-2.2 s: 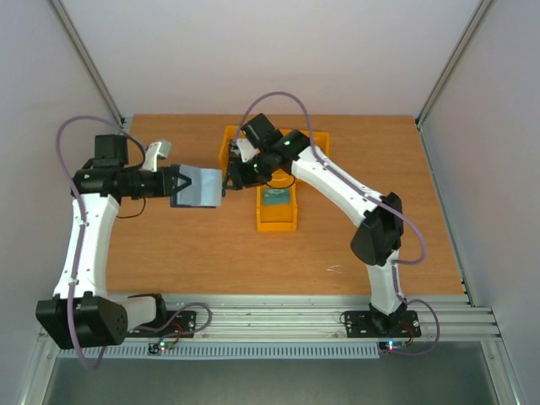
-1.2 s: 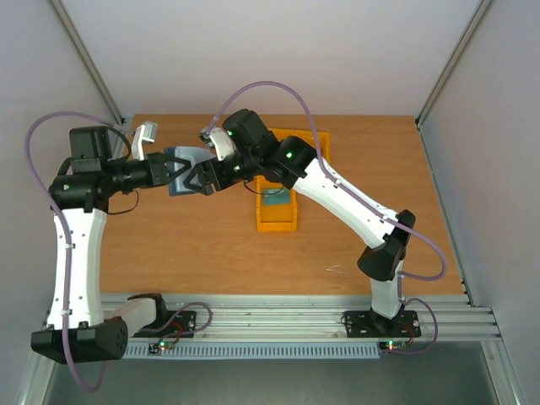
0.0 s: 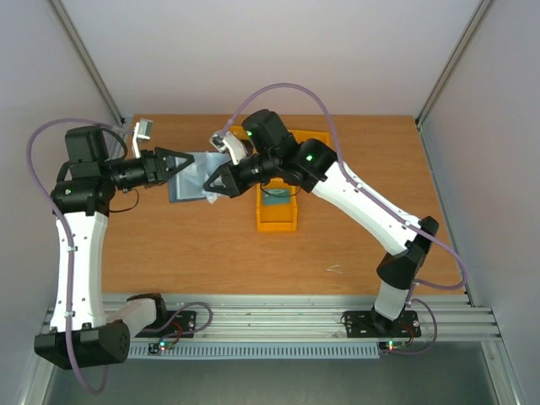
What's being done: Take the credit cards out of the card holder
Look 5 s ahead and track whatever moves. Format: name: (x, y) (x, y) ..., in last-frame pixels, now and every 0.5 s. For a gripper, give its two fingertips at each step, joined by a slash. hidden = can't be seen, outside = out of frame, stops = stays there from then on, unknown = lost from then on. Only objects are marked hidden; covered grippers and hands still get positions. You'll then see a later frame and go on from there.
blue card holder with clear sleeves: (197, 176) (200, 166) (205, 169) (181, 173) (157, 176) (149, 175) (179, 169) (195, 167) (198, 166) (201, 169) (205, 175)
robot's left gripper: (188, 162)/(192, 158) (189, 166)/(190, 164) (183, 169)/(188, 171) (188, 173)/(188, 173) (162, 173)/(163, 173) (122, 177)/(124, 178) (169, 171)/(170, 172) (182, 172)/(183, 172) (185, 171)/(185, 171) (187, 171)/(188, 171) (189, 173)/(190, 173)
robot's right gripper: (206, 187)/(206, 187) (208, 177)/(208, 177) (214, 180)/(214, 179) (214, 180)/(214, 180) (238, 162)/(247, 153) (213, 180)/(221, 170) (183, 182)/(187, 174) (195, 182)/(205, 173) (196, 179)/(199, 175) (198, 178)/(198, 177) (194, 179)/(194, 178)

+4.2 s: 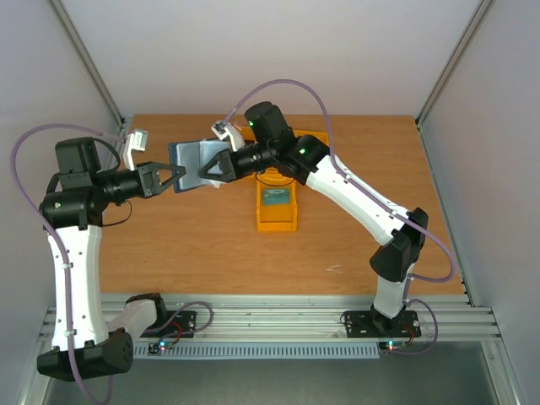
blue card holder with clear sleeves: (199, 165) (203, 172) (206, 178) (210, 185) (207, 184) (210, 185) (212, 182) (212, 176) (210, 173) (207, 171) (205, 172)
robot's left gripper: (185, 170)/(185, 170) (188, 172)/(189, 172) (189, 176)/(190, 176) (192, 188)/(192, 187) (190, 186)/(191, 186) (196, 186)/(197, 185) (198, 184)/(200, 182) (199, 181)/(199, 181) (198, 178)/(198, 177) stops
robot's right gripper: (199, 176)/(199, 176) (195, 179)/(195, 179) (203, 173)/(205, 171) (197, 176)/(210, 164) (196, 173)/(203, 169) (203, 172)/(203, 172) (202, 169)/(203, 169) (202, 161)/(202, 161) (204, 165)/(212, 160) (211, 200)/(222, 173) (204, 199)/(215, 171)

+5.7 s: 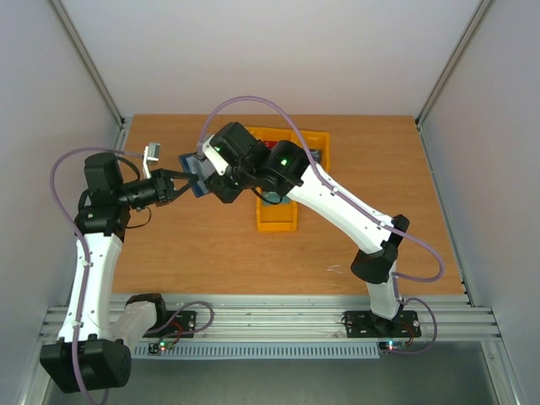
blue card holder with clear sleeves: (203, 172) (203, 174) (203, 176) (206, 179) (209, 180) (203, 180) (202, 180) (201, 176) (203, 181) (215, 173) (227, 163)
black VIP card: hidden hidden hidden hidden (225, 179) (220, 178) (220, 177) (218, 174) (217, 182) (225, 174) (234, 165)
robot's left gripper: (197, 177)/(197, 177) (196, 177)/(197, 177) (196, 182)/(196, 182) (196, 188)/(196, 188) (194, 188)/(199, 190) (196, 184)/(201, 185) (200, 185)/(200, 185) (195, 179)/(195, 179) (198, 187)/(198, 187) (190, 179)/(200, 183) (175, 172)/(188, 173)
robot's right gripper: (211, 189)/(220, 170) (208, 193)/(216, 176) (204, 195)/(212, 178) (208, 185)/(214, 175) (218, 180)/(219, 179) (211, 180)/(211, 180) (225, 179)/(229, 171) (233, 189)/(242, 158) (226, 191)/(223, 167) (225, 178)/(225, 176) (244, 164)/(246, 163)

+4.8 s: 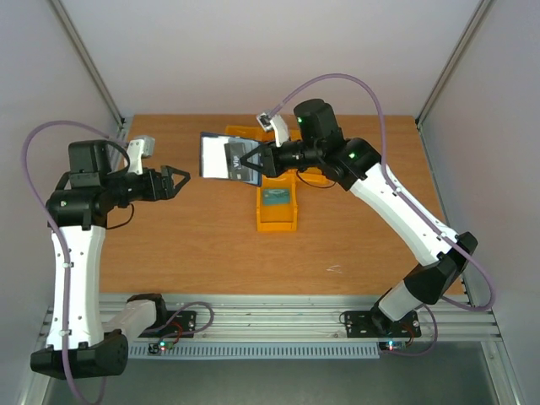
blue card holder with clear sleeves: (231, 159) (220, 170) (210, 170) (208, 171) (224, 171) (268, 155) (302, 161) (322, 204) (327, 242) (328, 248) (328, 248)
black VIP card: (238, 161) (227, 172) (219, 172) (217, 174) (214, 177) (203, 174) (214, 159) (226, 160) (236, 174) (243, 189) (246, 205)
robot's left gripper: (166, 176)/(189, 176) (196, 173)/(201, 174) (204, 172)/(206, 172) (205, 172)/(205, 172) (203, 175)/(203, 175) (193, 174)/(193, 174) (206, 147)/(206, 147) (228, 159)/(228, 159) (231, 168)/(231, 168) (240, 184)/(240, 184) (244, 200)/(244, 200)
robot's right gripper: (241, 162)/(242, 161) (230, 172)/(231, 170) (217, 175)/(218, 173) (218, 176)/(221, 170) (228, 176)/(229, 174) (284, 152)/(285, 151) (301, 154)/(302, 153) (339, 207)/(340, 208) (331, 239)/(340, 242) (343, 194)/(373, 186) (264, 204)/(272, 183)

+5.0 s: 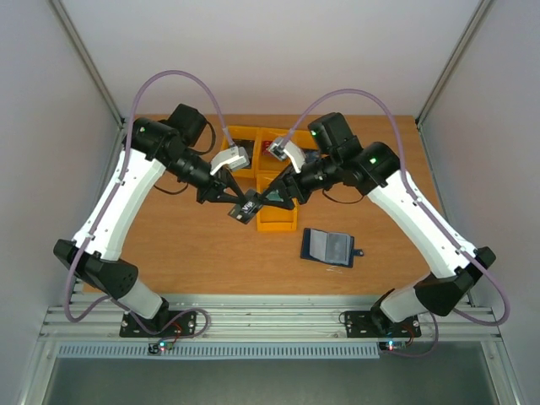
black VIP card: (246, 207) (250, 204) hidden hidden hidden hidden hidden (241, 154) stops
robot's left gripper: (244, 201)/(244, 201) (244, 195)/(245, 203) (255, 155)/(262, 184) (274, 147)/(274, 167) (277, 148)/(277, 150) (269, 147)/(269, 147) (244, 149)/(244, 149) (246, 143)/(246, 143) (244, 140)/(244, 140) (245, 146)/(245, 146) (245, 145)/(245, 145)
robot's right gripper: (262, 205)/(267, 185) (257, 197)/(257, 196) (279, 152)/(279, 152) (279, 144)/(279, 144) (279, 144)/(280, 144) (283, 134)/(294, 149) (322, 131)/(347, 145) (326, 138)/(351, 152) (329, 138)/(353, 152) stops

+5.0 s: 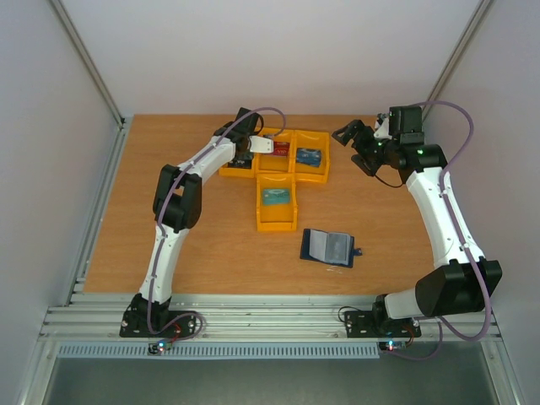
blue card holder with clear sleeves: (328, 248) (328, 248) (328, 248) (328, 248) (328, 248) (328, 248) (329, 248) (333, 243) (315, 218) (285, 185) (269, 169)
robot's left gripper: (245, 145)/(245, 145) (246, 143)/(246, 143) (245, 142)/(245, 151) (245, 137)/(245, 153) (234, 98)/(242, 125) (227, 131)/(247, 152) (228, 155)/(249, 170) (230, 158)/(251, 172) (241, 166)/(260, 179) (262, 172)/(277, 175) (255, 167)/(272, 171)
robot's right gripper: (331, 139)/(354, 153) (331, 139)/(354, 153) (331, 139)/(353, 153) (332, 143)/(355, 156) (337, 185)/(362, 194) (322, 242)/(352, 244) (323, 252)/(347, 253) (332, 250)/(339, 250) (338, 213)/(340, 213) (288, 176)/(291, 176) (270, 176)/(273, 175)

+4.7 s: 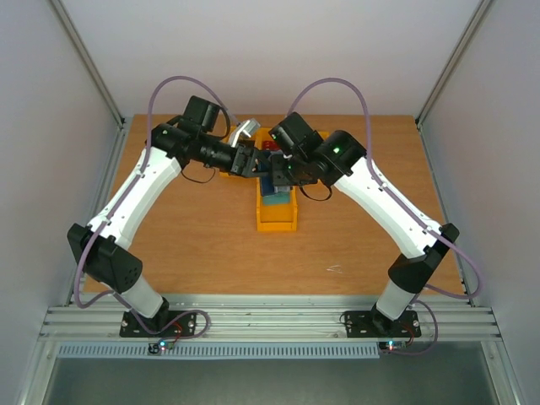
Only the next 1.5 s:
blue card holder with clear sleeves: (274, 174) (266, 166) (257, 158) (248, 150)
robot's left gripper: (262, 171)/(276, 173) (252, 165)/(267, 169) (257, 164)/(257, 164) (244, 151)/(244, 151)
robot's right gripper: (278, 176)/(281, 175) (263, 173)/(266, 173) (261, 168)/(265, 167) (266, 172)/(284, 156)

